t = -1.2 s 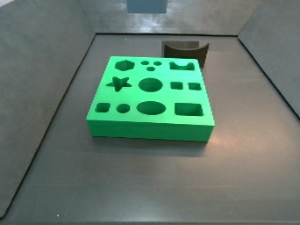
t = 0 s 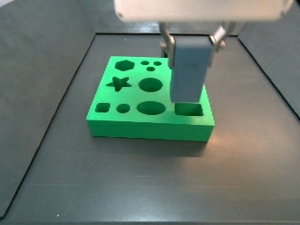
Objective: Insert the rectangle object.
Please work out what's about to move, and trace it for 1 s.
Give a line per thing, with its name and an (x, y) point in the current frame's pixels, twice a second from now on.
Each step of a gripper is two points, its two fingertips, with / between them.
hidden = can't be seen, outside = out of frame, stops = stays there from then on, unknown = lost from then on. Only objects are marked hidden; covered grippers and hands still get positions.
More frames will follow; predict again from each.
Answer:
blue rectangular block: (189, 70) (194, 83) (195, 91)
robot gripper: (171, 67)/(210, 66) (176, 80)/(214, 79) (178, 89)/(214, 89)

